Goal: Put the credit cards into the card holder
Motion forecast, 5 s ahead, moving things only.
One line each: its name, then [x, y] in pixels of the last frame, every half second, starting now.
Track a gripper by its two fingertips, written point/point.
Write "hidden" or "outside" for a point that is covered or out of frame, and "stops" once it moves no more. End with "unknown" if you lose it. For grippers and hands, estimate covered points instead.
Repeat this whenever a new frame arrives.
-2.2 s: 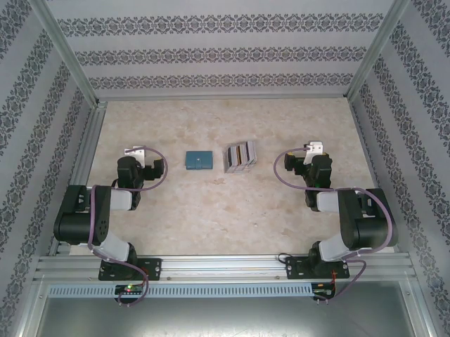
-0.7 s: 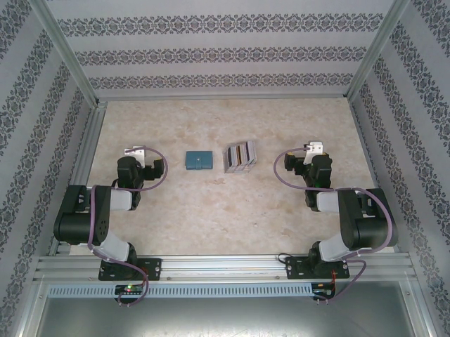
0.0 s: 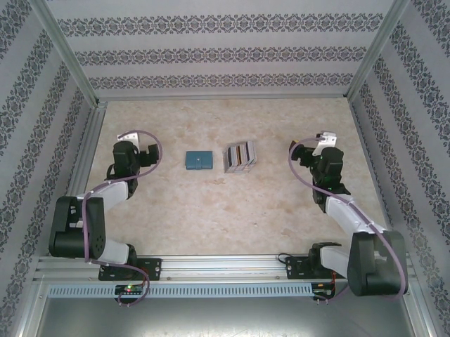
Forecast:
teal card holder wallet: [199, 160] [199, 160] [199, 160] [199, 160] [199, 160] [199, 160] [199, 160] [200, 160] [202, 165] [209, 177] [217, 189]
robot's left gripper: [128, 148]/[152, 146] [132, 151]/[155, 146] [141, 156]/[162, 149] [148, 160]/[168, 154] [152, 166]/[171, 159] [152, 167]/[171, 159] [154, 170]/[173, 162] [155, 170]/[174, 162] [155, 170]/[173, 162] [154, 170]/[173, 162] [160, 169]/[181, 163]
robot's right gripper: [297, 141]/[321, 145] [281, 153]/[302, 158] [235, 157]/[257, 155] [203, 161]/[219, 158] [193, 158]/[205, 156] [195, 159]/[204, 157] [195, 158]/[204, 156] [199, 159]/[201, 158] [198, 168]/[200, 167] [209, 183]/[211, 182] [227, 190]/[229, 189]

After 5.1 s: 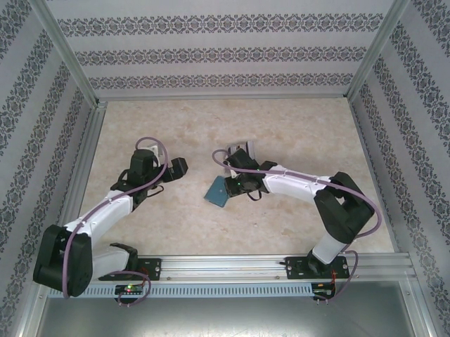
teal card holder wallet: [218, 192] [220, 192] [225, 191] [227, 191] [227, 191] [227, 191] [227, 191] [226, 190] [224, 189] [220, 190] [214, 192]
robot's left gripper: [164, 169]/[184, 164] [186, 181]/[206, 184] [204, 185]/[221, 195] [216, 190]/[232, 201] [217, 189]/[234, 199] [217, 190]/[233, 199] [218, 191]/[231, 198] [216, 186]/[226, 191] [213, 185]/[220, 189] [209, 183]/[210, 183] [196, 195]/[197, 195]
robot's right gripper: [229, 189]/[231, 188] [231, 191]/[233, 190] [239, 187]/[240, 186] [239, 185]/[241, 185] stops

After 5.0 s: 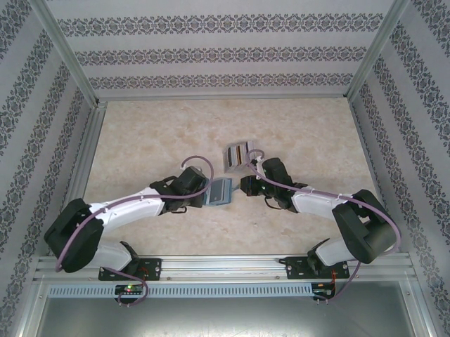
robot's left gripper: [196, 194]/[197, 194] [194, 204]/[196, 204] [194, 204]/[197, 204] [194, 205]/[196, 205] [194, 206]/[196, 205] [194, 206]/[196, 206] [194, 206]/[196, 206] [190, 205]/[198, 204] [180, 201]/[190, 200] [199, 192]/[205, 192] [197, 199]/[202, 199]
robot's right gripper: [241, 183]/[243, 183] [243, 180]/[248, 180] [237, 180]/[242, 180] [221, 196]/[226, 195] [223, 196]/[228, 195] [217, 196]/[222, 195] [208, 198]/[213, 197] [202, 196]/[208, 195] [213, 189]/[219, 188] [225, 189]/[232, 189] [222, 194]/[228, 194]

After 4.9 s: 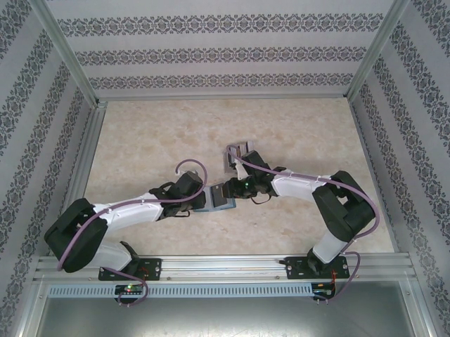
robot's left gripper: [198, 198]/[202, 198] [197, 202]/[200, 201] [197, 202]/[200, 201] [198, 202]/[201, 202] [201, 201]/[202, 201] [186, 201]/[187, 201] [181, 203]/[183, 203] [194, 205]/[195, 205] stops
robot's right gripper: [223, 194]/[229, 194] [222, 192]/[229, 192] [220, 195]/[226, 195] [216, 194]/[223, 194] [204, 191]/[210, 191] [200, 192]/[206, 192] [221, 186]/[228, 187] [224, 190]/[230, 191] [221, 194]/[228, 194] [216, 196]/[223, 196] [219, 192]/[226, 192]

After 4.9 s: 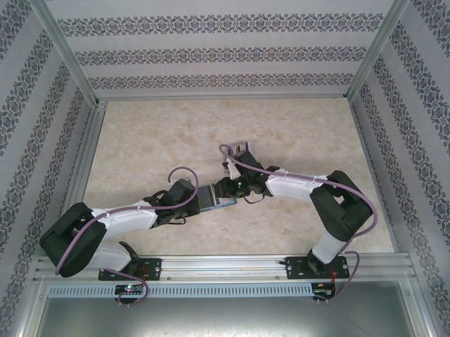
robot's right gripper: [216, 193]/[223, 193] [222, 193]/[229, 193] [223, 194]/[230, 195] [223, 195]/[231, 195] [224, 195]/[231, 195] [214, 195]/[220, 195] [226, 192]/[233, 193] [224, 195]/[231, 195] [212, 192]/[219, 192] [212, 189]/[219, 189] [228, 191]/[235, 192]

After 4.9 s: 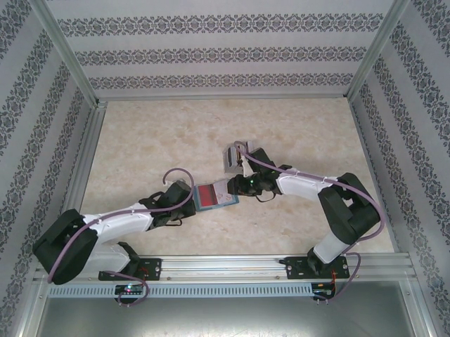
robot's left gripper: [190, 206]/[192, 206] [194, 207]/[196, 206] [195, 206]/[196, 206] [189, 202]/[191, 201] [197, 193]/[200, 193] [201, 198]/[203, 197] [197, 203]/[199, 202] [194, 189]/[200, 188] [204, 179]/[210, 178] [205, 180]/[211, 179] [205, 182]/[211, 181]
robot's right gripper: [229, 190]/[236, 191] [223, 195]/[230, 195] [206, 194]/[213, 193] [210, 191]/[217, 191] [224, 189]/[231, 190] [227, 194]/[235, 194] [225, 192]/[233, 192] [241, 166]/[249, 167] [251, 149]/[259, 152] [248, 148]/[257, 150] [244, 147]/[253, 149]

